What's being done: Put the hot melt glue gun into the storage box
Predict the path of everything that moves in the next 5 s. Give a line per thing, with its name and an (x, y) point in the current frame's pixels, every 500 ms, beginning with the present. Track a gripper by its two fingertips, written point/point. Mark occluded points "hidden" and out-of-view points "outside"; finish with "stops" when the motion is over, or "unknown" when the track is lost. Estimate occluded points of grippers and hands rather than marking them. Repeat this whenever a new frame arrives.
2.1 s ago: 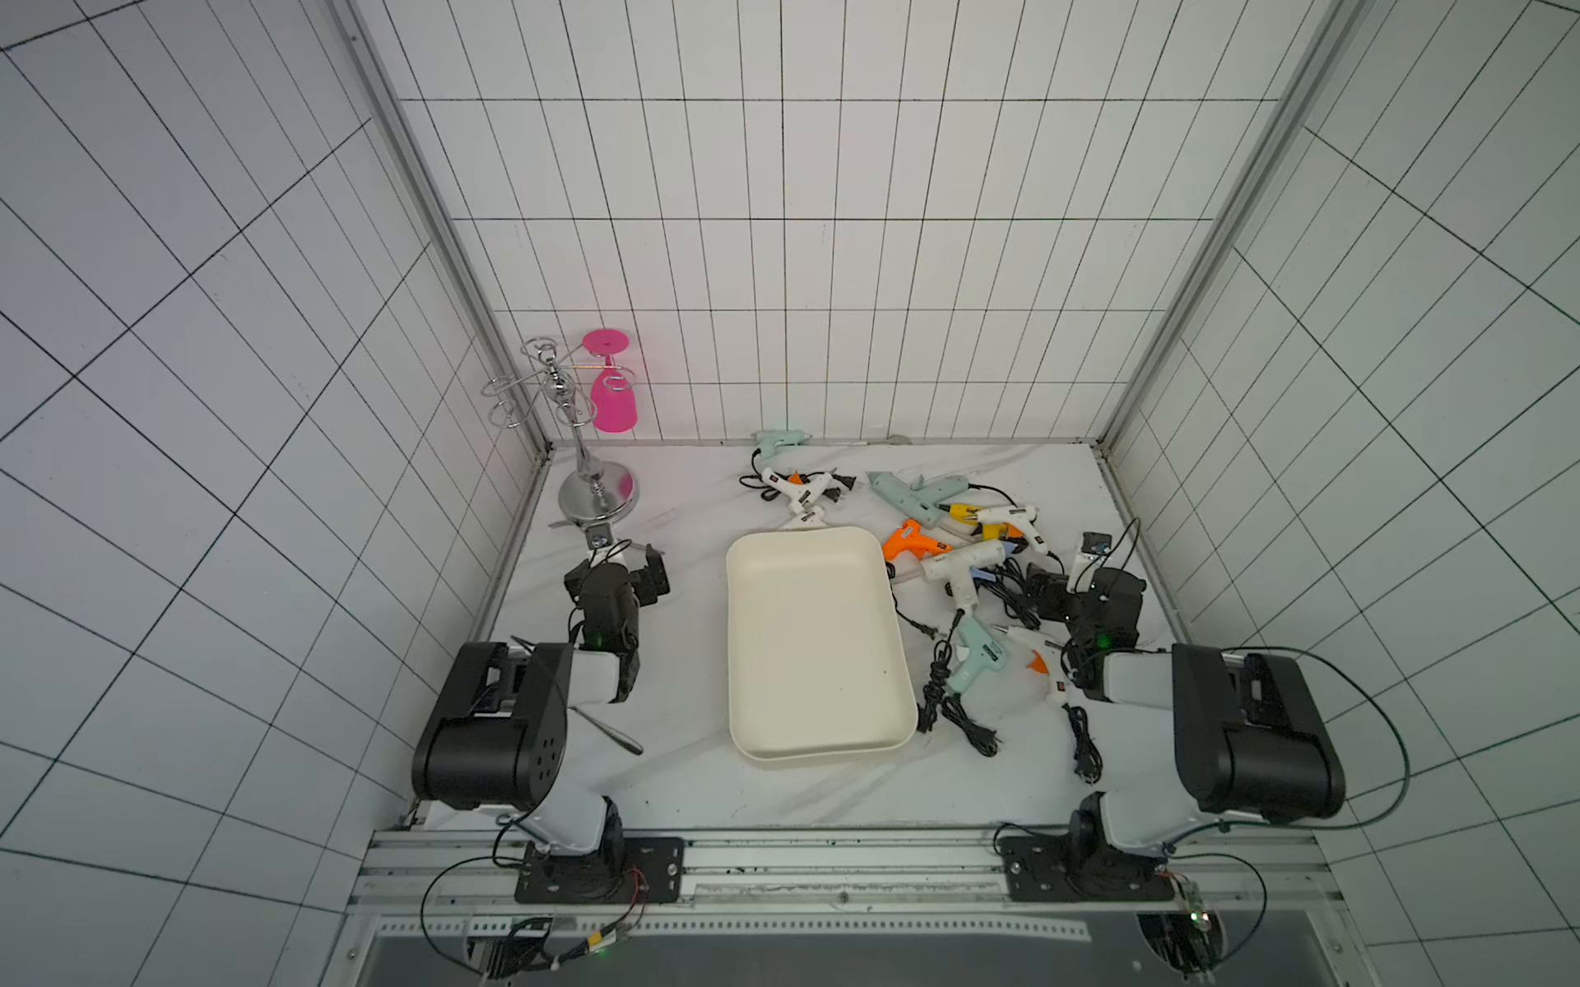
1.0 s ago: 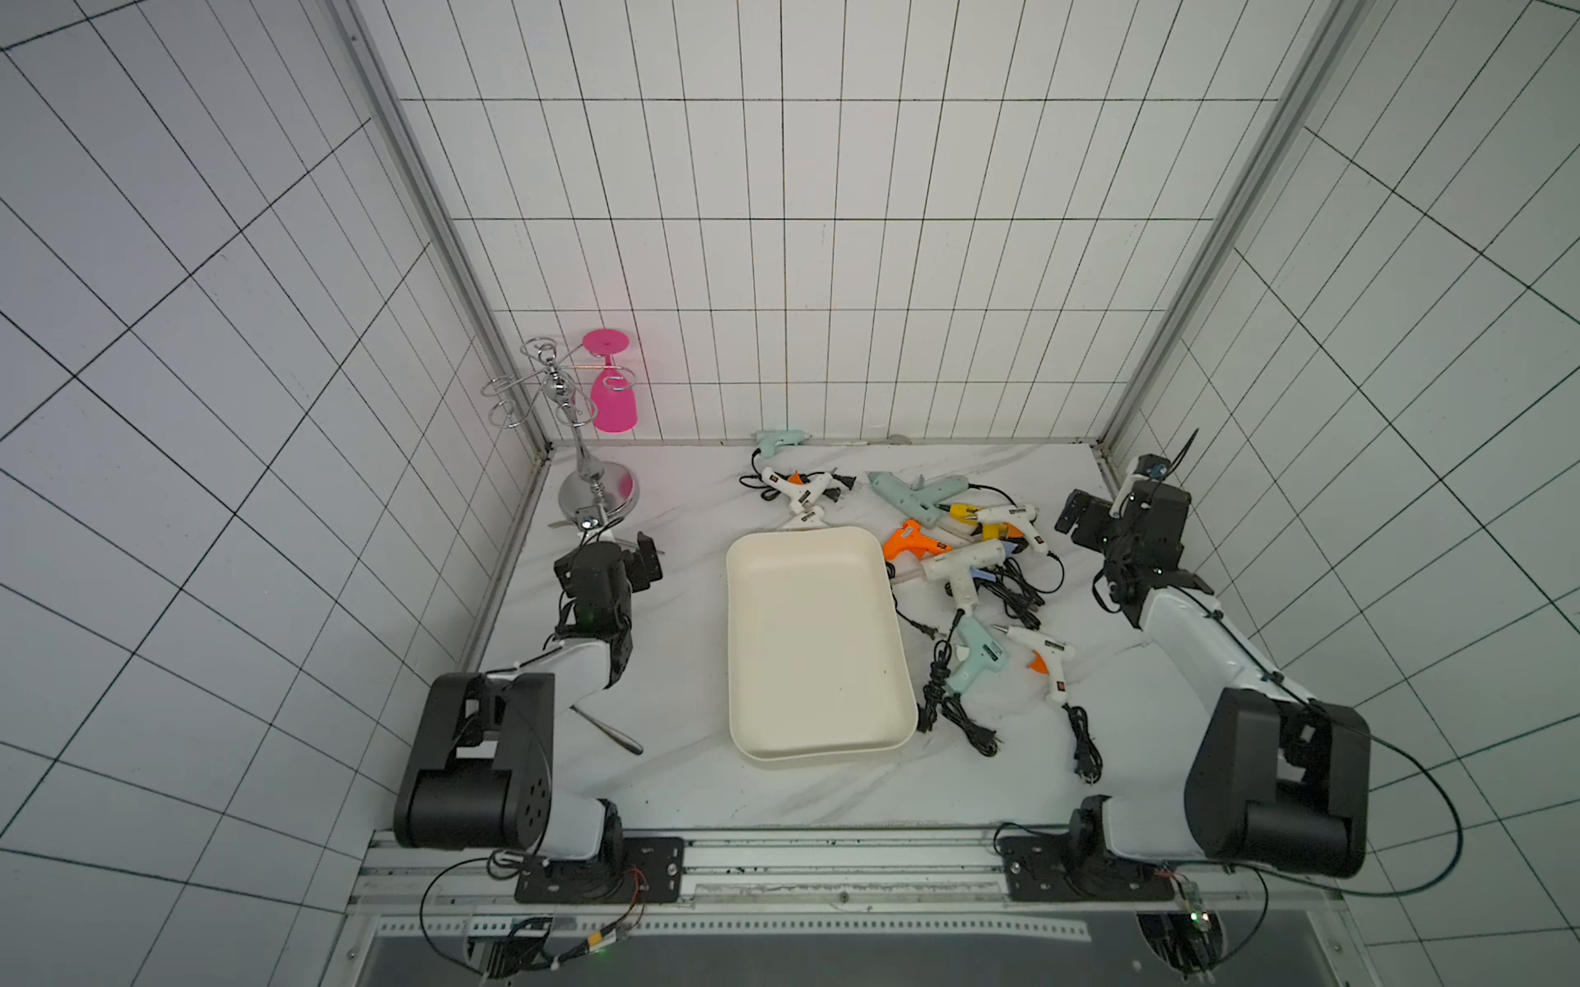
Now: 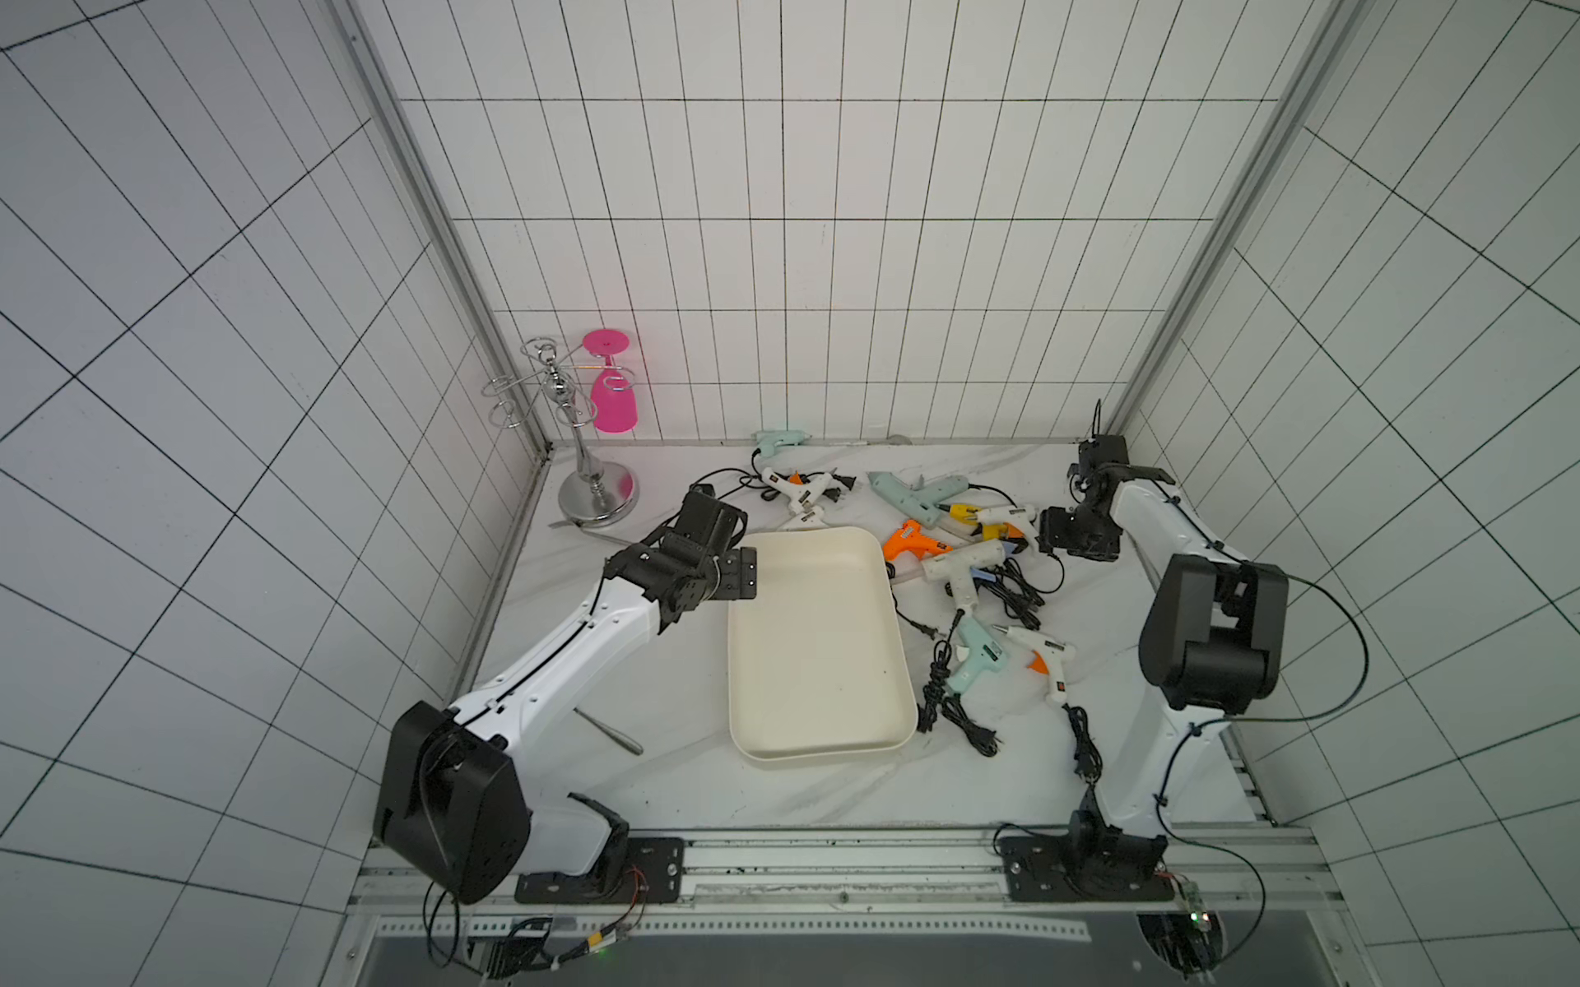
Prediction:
small white glue gun with orange trigger: (1015, 523) (1015, 523) (1020, 486) (1001, 419) (891, 438) (865, 483) (859, 511) (833, 541) (798, 570) (782, 590) (774, 589)
robot's left gripper: (681, 570)/(744, 569) (682, 566)/(745, 570) (690, 546)/(752, 551) (757, 486)/(815, 501) (819, 435)/(872, 473) (822, 415)/(872, 458) (850, 441)/(865, 457) (815, 465)/(831, 481) (805, 527)/(817, 542) (798, 556)/(806, 571) (767, 547)/(782, 579)
robot's right gripper: (1041, 548)/(1083, 553) (1028, 549)/(1055, 550) (1032, 520)/(1048, 522) (1000, 454)/(1011, 460) (894, 476)/(896, 480) (869, 523)/(869, 526) (862, 535)/(863, 540) (926, 462)/(938, 479) (984, 510)/(1016, 544) (985, 521)/(1017, 558) (970, 558)/(1018, 583)

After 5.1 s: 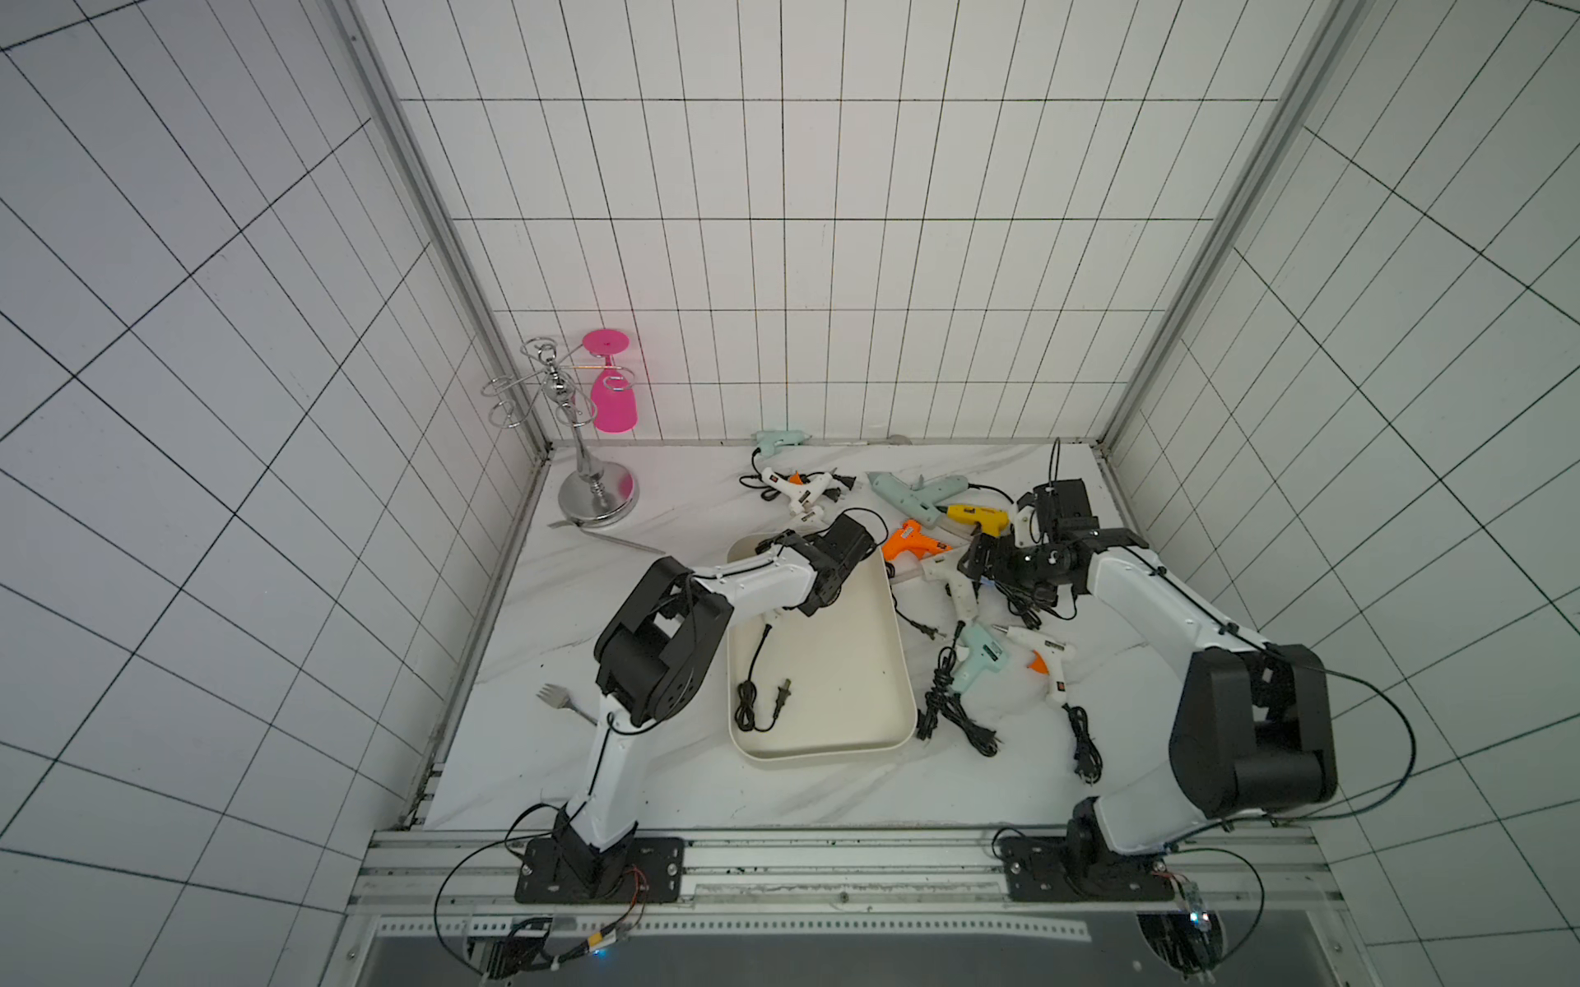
large white glue gun with blue trigger: (963, 570) (963, 570) (962, 569) (961, 557) (964, 497) (922, 459) (844, 490) (816, 532) (811, 572) (806, 589) (807, 587)
robot's left gripper: (764, 545)/(779, 578) (749, 494)/(800, 513) (730, 550)/(784, 560) (724, 554)/(779, 563) (750, 543)/(803, 551) (684, 600)/(718, 596) (726, 651)/(735, 648) (701, 609)/(731, 598) (657, 565)/(699, 557) (660, 572)/(705, 570) (682, 571)/(730, 573)
robot's right gripper: (961, 566)/(1012, 586) (948, 593)/(1001, 593) (950, 607)/(979, 605) (954, 596)/(975, 594) (968, 539)/(990, 539) (926, 481)/(950, 479) (844, 539)/(866, 538) (815, 581)/(836, 581) (801, 607)/(822, 607) (786, 618)/(813, 619) (794, 570)/(850, 574)

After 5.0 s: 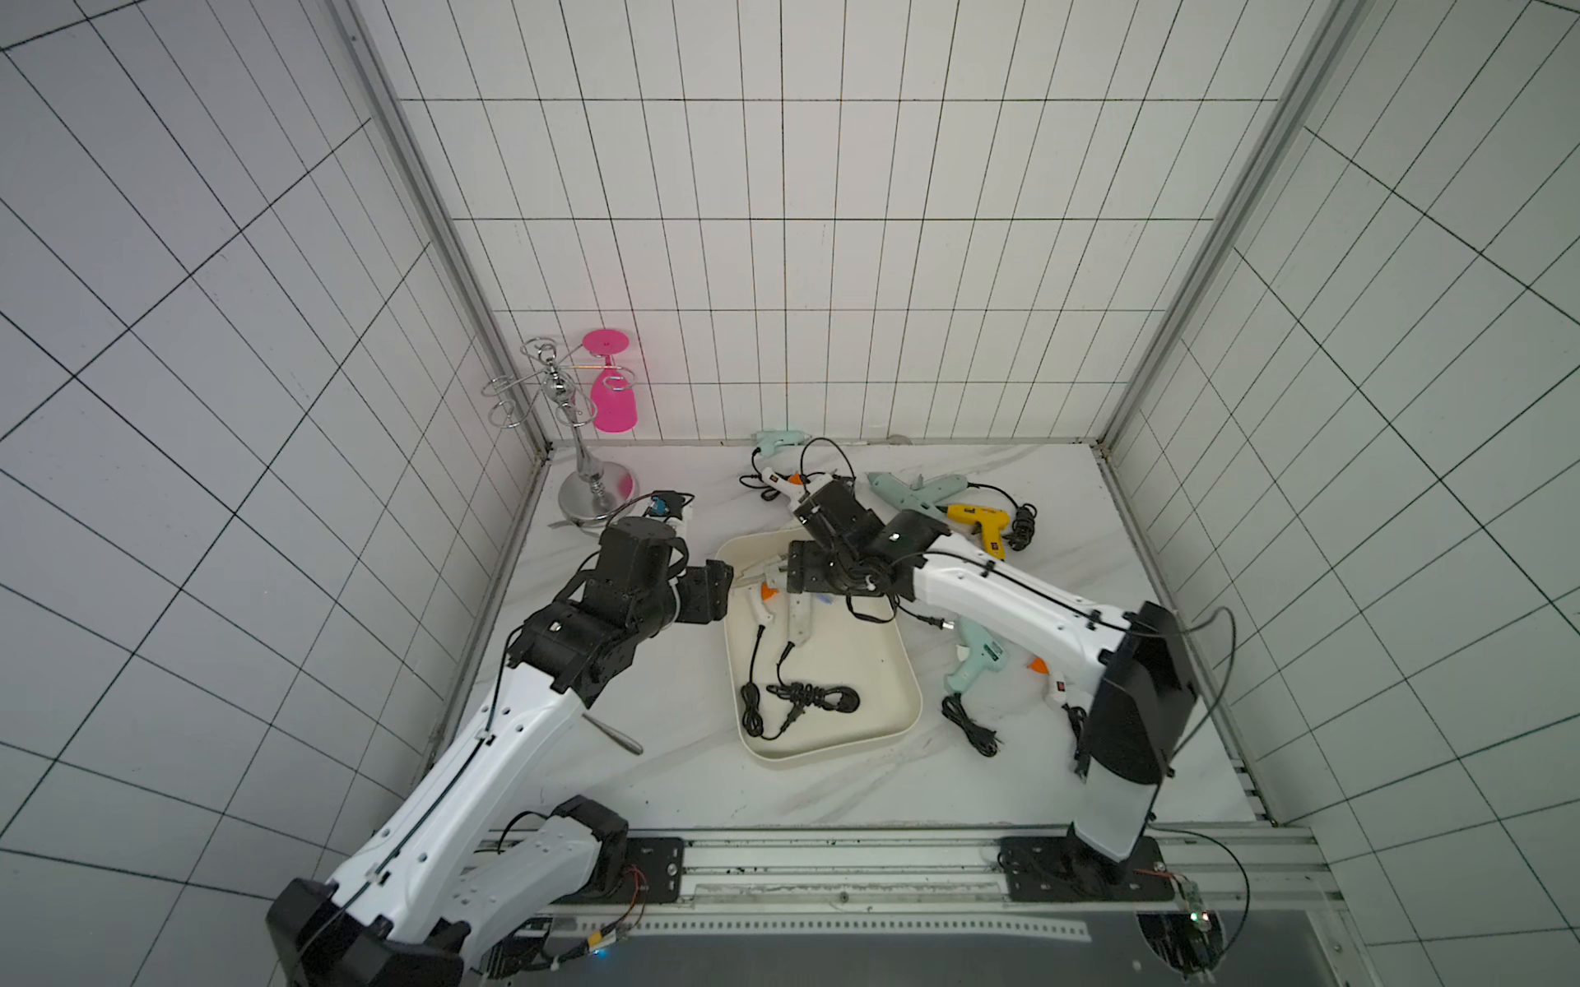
small white glue gun with orange trigger: (1044, 656) (1044, 656) (1044, 656) (1044, 656) (1048, 658) (1063, 651) (1066, 649) (1066, 649) (1038, 609) (1004, 558) (947, 536)
robot's left gripper: (682, 571)/(730, 573) (754, 552)/(800, 565) (769, 556)/(813, 571) (766, 555)/(810, 572) (773, 540)/(818, 555) (776, 538)/(821, 552) (769, 548)/(815, 562) (757, 554)/(802, 569) (753, 551)/(800, 567) (787, 516)/(833, 535) (854, 500)/(887, 527)
robot's right gripper: (794, 571)/(850, 574) (1000, 625)/(1053, 650) (1032, 685)/(1082, 719) (1033, 699)/(1078, 728) (1050, 714)/(1072, 726) (1025, 682)/(1034, 689) (1025, 667)/(1060, 692) (1039, 669)/(1071, 684) (1047, 666)/(1062, 672) (1021, 597)/(1032, 605) (917, 562)/(922, 568)

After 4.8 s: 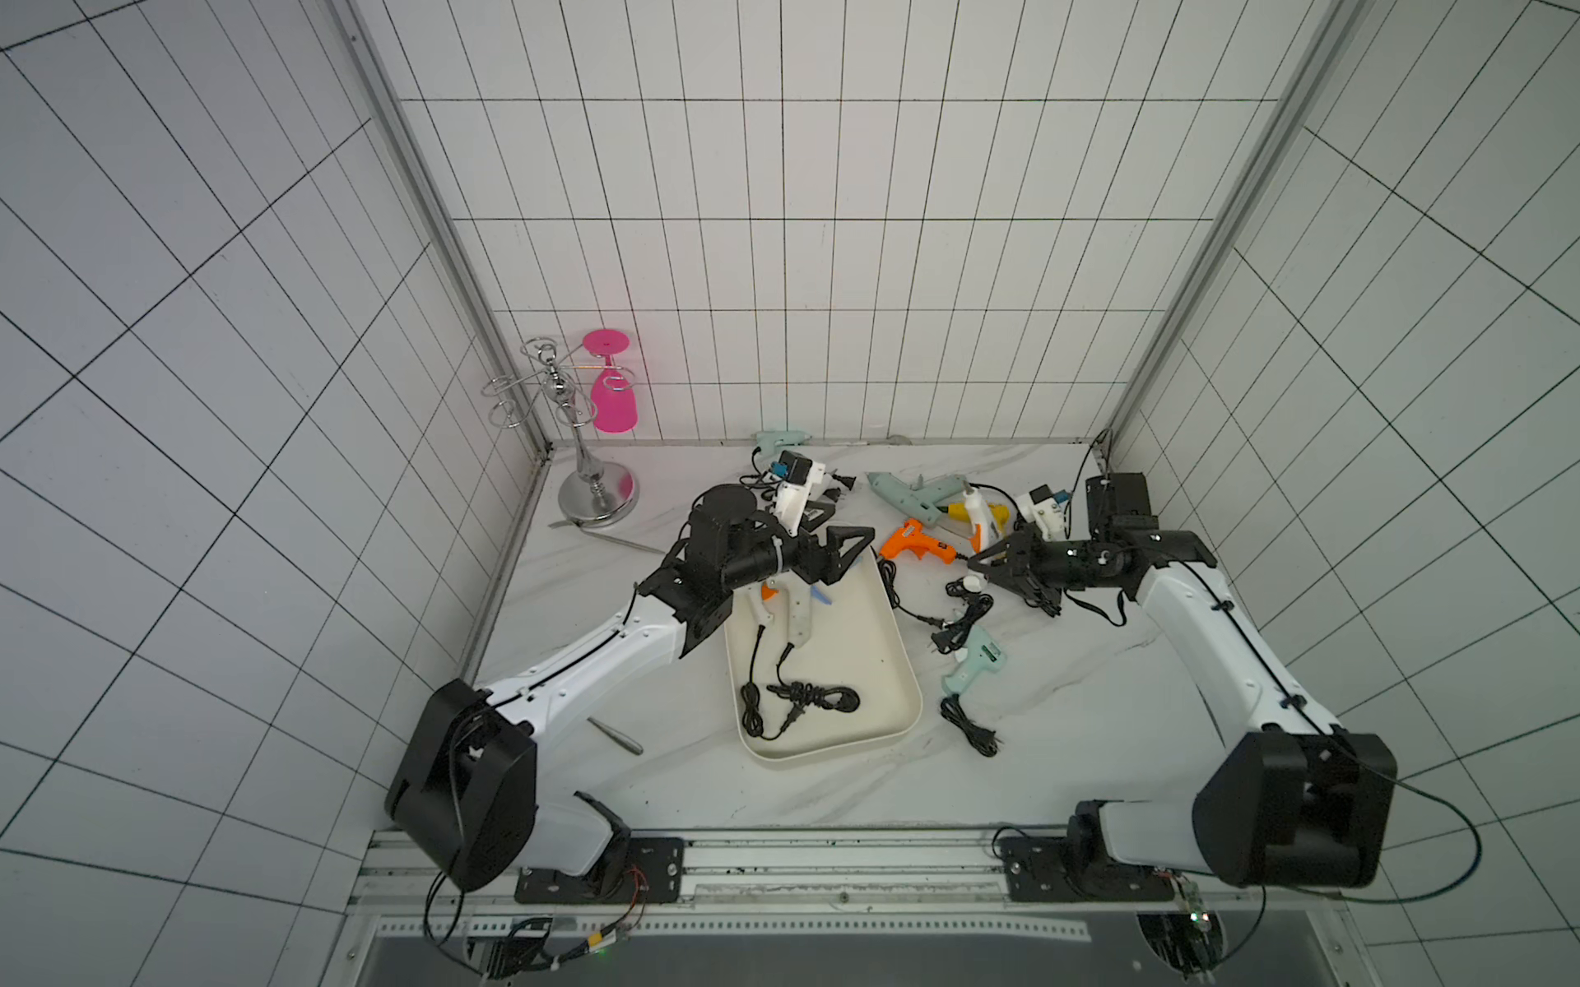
cream storage box: (820, 639) (820, 639) (820, 639) (820, 639) (820, 639) (819, 639) (815, 639) (815, 639) (815, 639) (833, 649) (867, 666)
small white glue gun with orange trigger: (763, 590) (763, 590) (763, 590) (763, 590) (763, 590) (763, 590) (758, 590) (758, 590) (758, 590) (774, 596) (803, 610)
large white glue gun with blue trigger: (807, 587) (807, 587) (807, 587) (807, 587) (807, 587) (807, 587) (802, 587) (802, 587) (803, 588) (821, 596) (850, 610)
small white glue gun with orange trigger: (983, 528) (894, 548) (887, 566) (876, 581) (797, 597) (762, 627) (755, 624) (755, 623) (756, 622) (775, 628) (806, 644)
robot's left gripper: (834, 508)/(871, 532) (864, 491)/(892, 520) (879, 507)/(889, 519) (872, 521)/(882, 532) (799, 541)/(813, 552) (770, 585)/(782, 597) (753, 562)/(788, 596) (652, 545)/(711, 545) (670, 555)/(725, 544) (696, 486)/(747, 486) (751, 489)/(800, 494)
robot's right gripper: (968, 564)/(975, 572) (889, 578)/(893, 584) (878, 591)/(882, 597) (886, 552)/(899, 573) (979, 532)/(999, 567) (979, 547)/(1005, 583) (979, 550)/(1012, 587) (888, 523)/(930, 532) (855, 590)/(884, 586) (907, 638)/(916, 638) (946, 634)/(980, 634)

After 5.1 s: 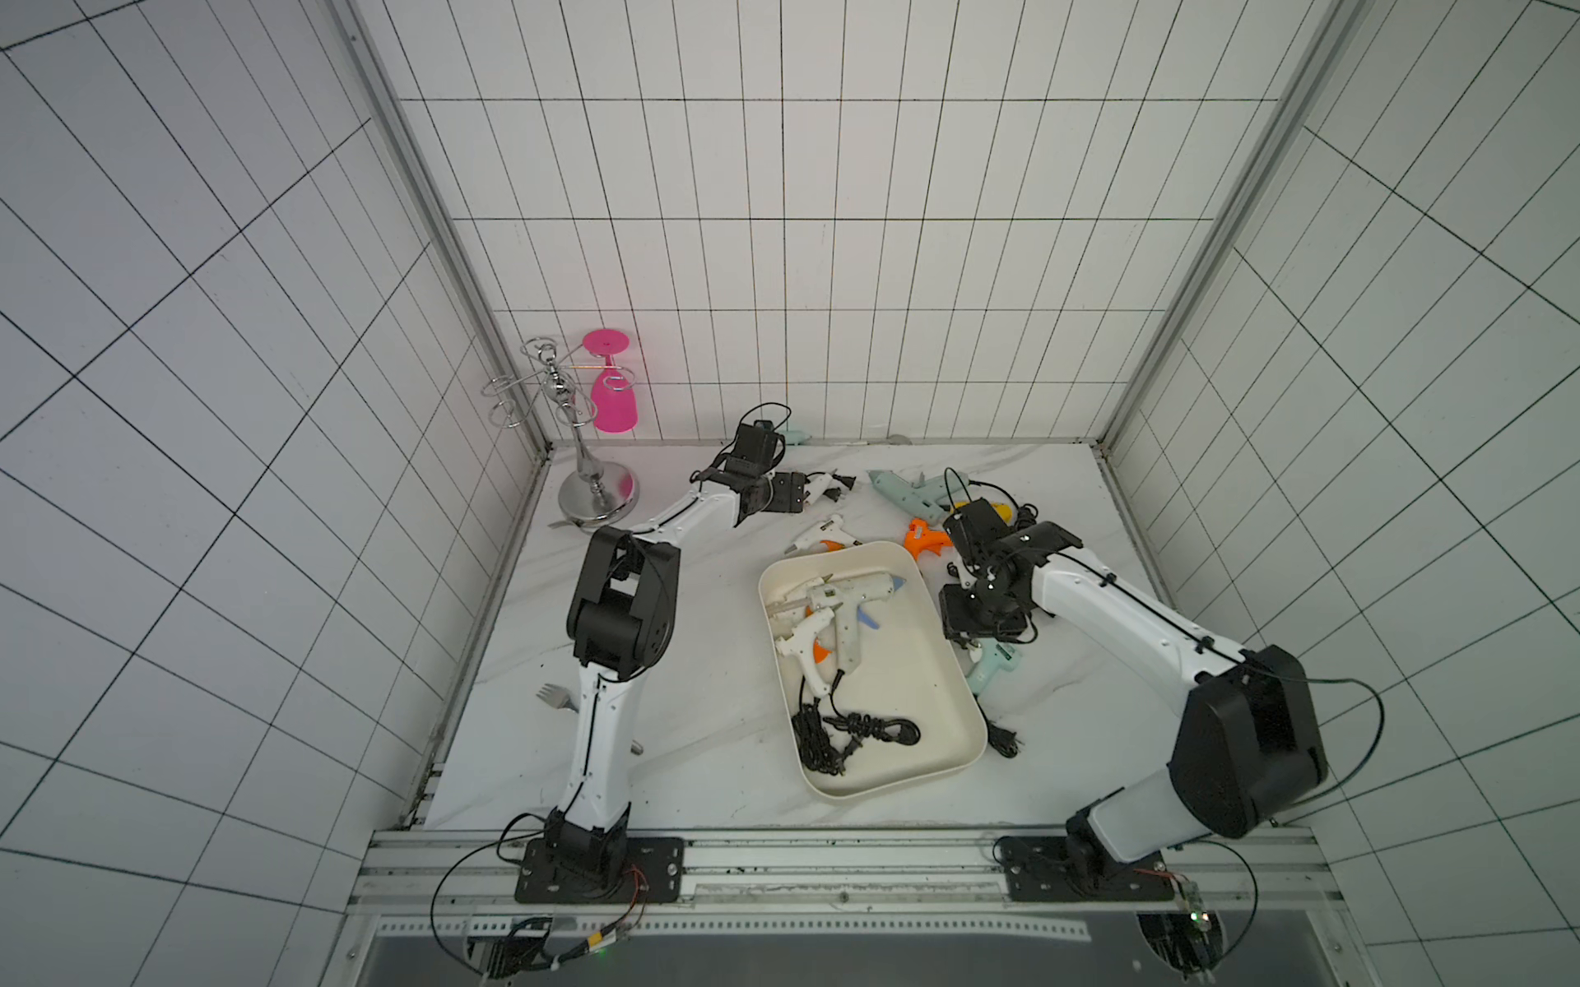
small white glue gun with orange trigger: (797, 489) (797, 489) (797, 489) (780, 520) (747, 564) (738, 581) (738, 581) (738, 577) (738, 576) (743, 574) (752, 571)
robot's left gripper: (750, 489)/(799, 491) (776, 462)/(820, 458) (771, 448)/(813, 436) (750, 496)/(795, 489) (704, 560)/(755, 558) (708, 523)/(762, 542) (688, 556)/(735, 591) (714, 554)/(748, 594) (720, 563)/(751, 596) (703, 546)/(742, 578) (702, 571)/(735, 598)
robot's right gripper: (945, 632)/(982, 631) (940, 623)/(979, 621) (944, 621)/(983, 620) (922, 613)/(959, 614) (914, 610)/(950, 612) (912, 617)/(947, 619) (927, 632)/(953, 633) (948, 617)/(975, 621) (948, 614)/(977, 618) (938, 607)/(967, 611) (936, 609)/(964, 613)

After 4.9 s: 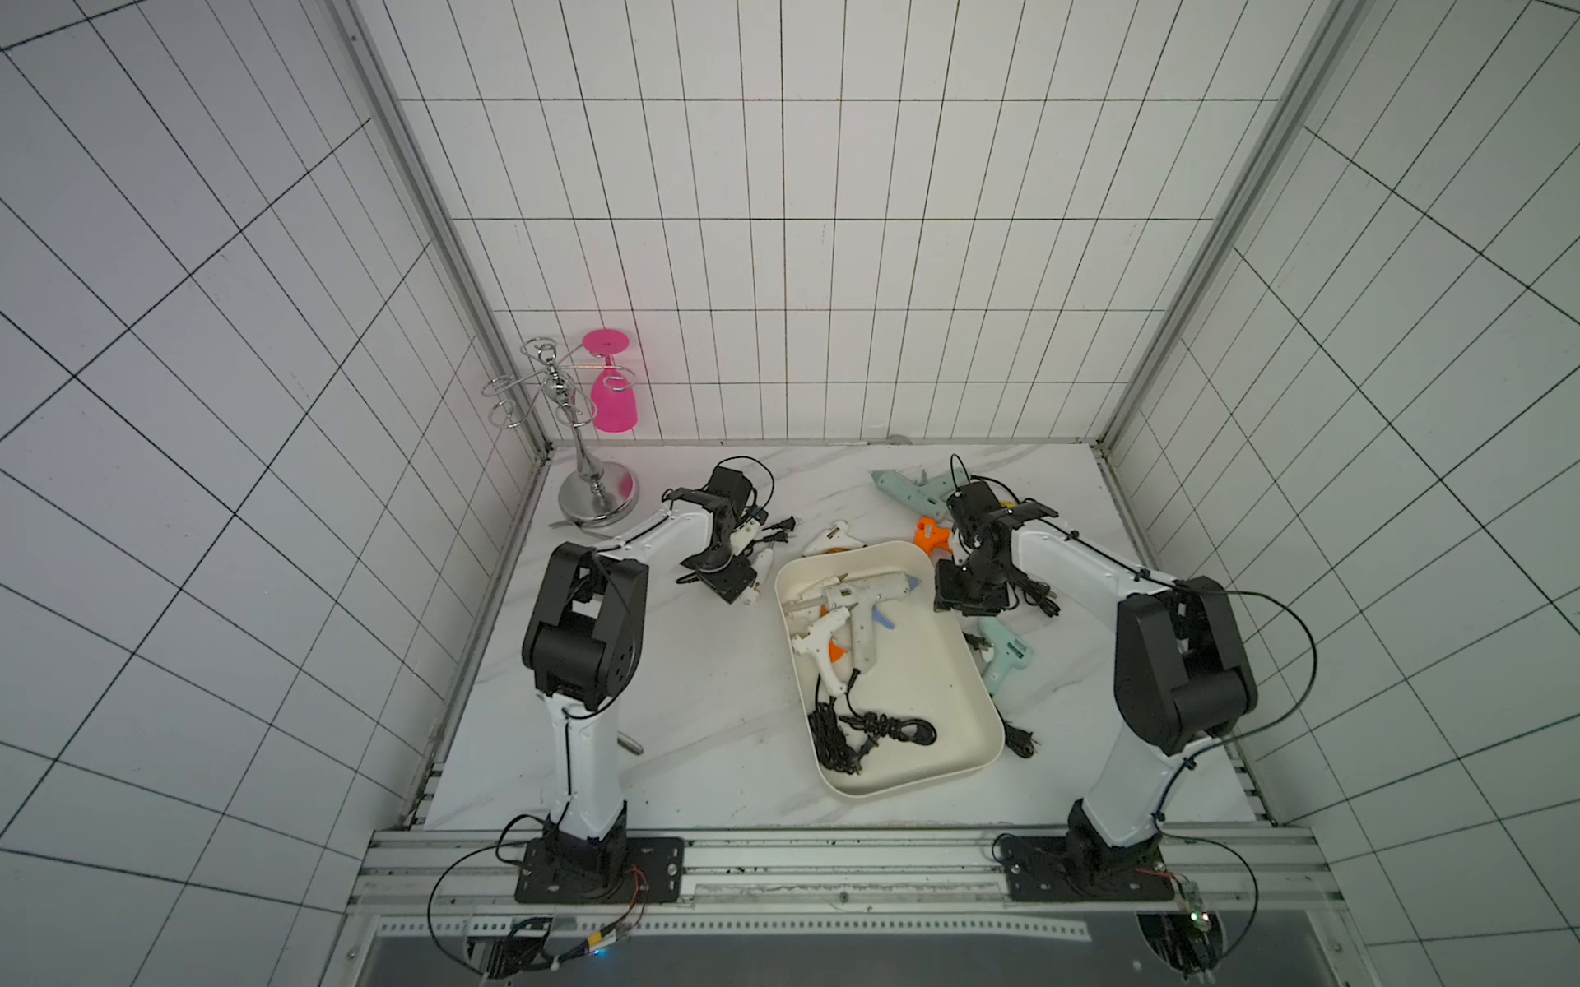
small white glue gun with orange trigger: (750, 572) (763, 565) (763, 553) (782, 546) (797, 535) (793, 543) (795, 548) (798, 547) (801, 540) (818, 459) (837, 454)
robot's left gripper: (701, 566)/(735, 594) (716, 587)/(736, 602) (734, 581)/(748, 589) (757, 558)/(768, 561) (786, 522)/(793, 522) (760, 531)/(797, 541) (761, 550)/(797, 564) (782, 548)/(806, 558) (792, 549)/(803, 553) (809, 478)/(820, 481) (841, 470)/(844, 468)
robot's right gripper: (936, 608)/(964, 612) (935, 610)/(963, 614) (937, 597)/(966, 602) (908, 559)/(934, 566) (859, 523)/(883, 525) (860, 535)/(889, 537) (885, 546)/(916, 552) (885, 559)/(915, 565) (886, 560)/(917, 566) (895, 546)/(927, 551) (888, 483)/(913, 480)

